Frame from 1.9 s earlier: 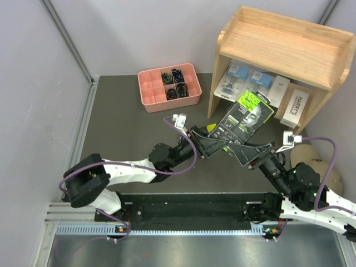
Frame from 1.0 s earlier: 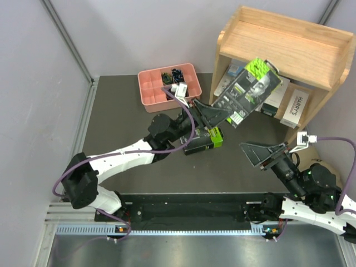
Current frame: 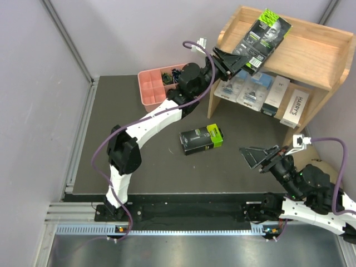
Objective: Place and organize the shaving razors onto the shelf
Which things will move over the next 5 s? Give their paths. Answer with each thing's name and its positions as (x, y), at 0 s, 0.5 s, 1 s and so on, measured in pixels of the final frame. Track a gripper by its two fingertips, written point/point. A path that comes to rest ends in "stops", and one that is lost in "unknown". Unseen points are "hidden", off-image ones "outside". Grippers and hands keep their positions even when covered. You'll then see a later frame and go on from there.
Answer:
black and green razor box: (261, 42) (257, 39) (252, 36) (247, 36) (244, 40) (244, 40) (244, 40) (245, 39) (247, 35) stops
robot's left gripper: (246, 60)/(249, 55) (239, 48)/(241, 41) (239, 47)/(242, 39) (239, 50)/(244, 36) (235, 59)/(242, 45) (235, 64)/(242, 51) (231, 65)/(237, 56) (233, 62)/(235, 58) (240, 58)/(242, 54) (234, 62)/(239, 56) (194, 99)/(206, 98)
robot's right gripper: (240, 147)/(250, 147) (242, 148)/(251, 149) (243, 149)/(252, 150) (247, 150)/(255, 151) (247, 150)/(255, 151) (247, 150)/(255, 151) (247, 150)/(255, 151) (248, 150)/(255, 151) (248, 151)/(256, 152) (248, 151)/(256, 152) (223, 155)/(238, 156)

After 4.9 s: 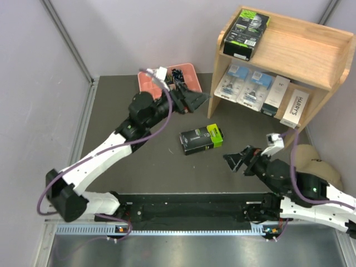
black and green razor box: (201, 139) (201, 139) (201, 139) (201, 139) (201, 139) (201, 139) (200, 139) (197, 144) (196, 170) (197, 186) (198, 188)
robot's left gripper: (198, 95)/(209, 94) (174, 139)/(188, 137) (171, 147)/(185, 143) (180, 145)/(191, 141) (201, 166)/(211, 165) (180, 154)/(194, 153) (182, 129)/(195, 128) (188, 142)/(197, 141) (188, 171)/(199, 173) (185, 193)/(196, 194) (184, 192)/(196, 193)
robot's right gripper: (225, 155)/(240, 156) (215, 149)/(231, 154) (213, 143)/(228, 150) (206, 138)/(216, 142) (195, 150)/(203, 152) (199, 151)/(212, 154) (200, 147)/(212, 152) (197, 146)/(205, 149) (197, 178)/(206, 178) (196, 186)/(209, 187) (198, 187)/(211, 190)

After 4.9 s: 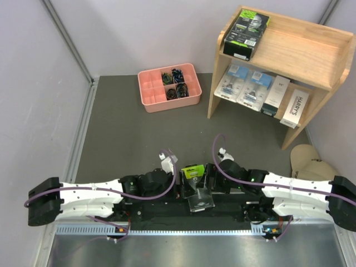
black and green razor box: (198, 188) (198, 188) (198, 186) (198, 177) (211, 156) (226, 141) (231, 137) (233, 137) (235, 137) (238, 139) (243, 131)
robot's left gripper: (185, 192)/(196, 193) (180, 194)/(192, 193) (184, 193)/(196, 192) (181, 189)/(193, 189) (178, 169)/(190, 169) (201, 163)/(211, 164) (215, 157)/(222, 160) (223, 159)/(228, 162) (227, 158)/(229, 159) (226, 159)/(229, 160) (226, 150)/(229, 153)
robot's right gripper: (197, 187)/(211, 189) (200, 191)/(212, 194) (197, 193)/(206, 197) (199, 191)/(202, 192) (213, 166)/(216, 167) (227, 151)/(230, 152) (232, 148)/(235, 149) (231, 150)/(234, 150) (233, 149)/(236, 149) (232, 149)/(240, 151) (239, 147)/(246, 149)

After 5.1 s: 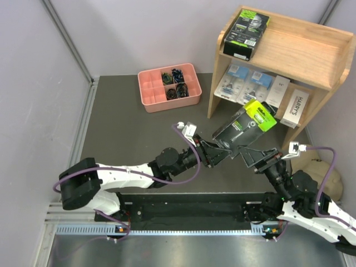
black and green razor box: (245, 129) (252, 110) (272, 78) (290, 52) (285, 41) (281, 34) (278, 42) stops
robot's left gripper: (228, 147)/(231, 150) (233, 130)/(238, 133) (249, 99)/(255, 102) (272, 80)/(277, 79) (268, 68)/(273, 64) (266, 63)/(270, 59) (266, 62)/(273, 54) (268, 64)/(277, 56) (266, 74)/(281, 70) (229, 90)/(248, 93) (173, 132)/(189, 131)
robot's right gripper: (239, 147)/(246, 149) (240, 149)/(248, 148) (238, 151)/(246, 151) (235, 154)/(244, 154) (234, 156)/(244, 156) (235, 156)/(245, 156) (235, 156)/(245, 157) (235, 156)/(245, 157) (235, 157)/(245, 158) (235, 158)/(246, 159) (225, 158)/(239, 158)

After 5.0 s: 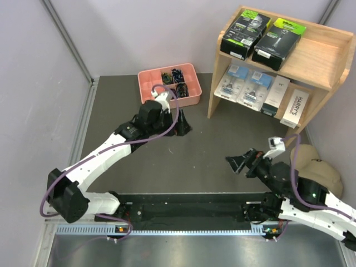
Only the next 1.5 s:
robot's left gripper: (175, 128)/(191, 128) (156, 146)/(172, 142) (150, 149)/(165, 145) (149, 149)/(164, 145)
robot's right gripper: (227, 158)/(241, 158) (206, 157)/(222, 158) (204, 153)/(219, 154) (208, 148)/(223, 150)

